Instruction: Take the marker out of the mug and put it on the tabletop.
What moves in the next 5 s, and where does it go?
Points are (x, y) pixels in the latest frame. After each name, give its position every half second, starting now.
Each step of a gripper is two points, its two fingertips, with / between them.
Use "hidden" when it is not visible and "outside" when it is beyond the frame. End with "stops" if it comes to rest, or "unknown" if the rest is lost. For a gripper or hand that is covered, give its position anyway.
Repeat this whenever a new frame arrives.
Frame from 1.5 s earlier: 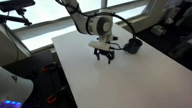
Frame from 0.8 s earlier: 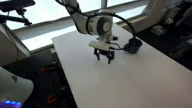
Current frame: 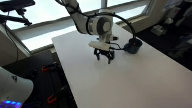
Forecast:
gripper: (109, 63)/(99, 60) (109, 63)/(99, 60) (109, 63)/(99, 60) (111, 62)/(101, 59) (125, 43)/(113, 42) (136, 20)/(122, 22) (135, 22)/(121, 23) (123, 22)/(111, 21) outside outside outside

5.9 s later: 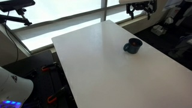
marker with red cap: (134, 45) (134, 45) (134, 45) (134, 45) (134, 45) (134, 45) (134, 45) (135, 45) (136, 45) (138, 39) (142, 28)
dark blue mug: (133, 46) (133, 46) (133, 46) (133, 46) (133, 46) (133, 46) (133, 46) (132, 46) (133, 47) (135, 46) (137, 44)
gripper: (149, 19)/(133, 19) (151, 25)/(136, 24) (147, 30)/(133, 29) (144, 35)/(131, 33) (143, 39)/(132, 36) (142, 42)/(131, 39) (139, 43)/(133, 41) (138, 46)/(132, 44) (136, 46)/(134, 45) (137, 43)/(135, 42) (142, 26)/(140, 25)

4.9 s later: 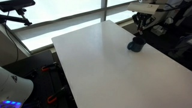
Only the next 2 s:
marker with red cap: (140, 31) (147, 24) (152, 37) (139, 52) (131, 55)
gripper: (141, 30)/(139, 30) (148, 22)/(145, 21) (154, 35)/(151, 34) (140, 52)/(137, 51) (131, 54)/(128, 54)

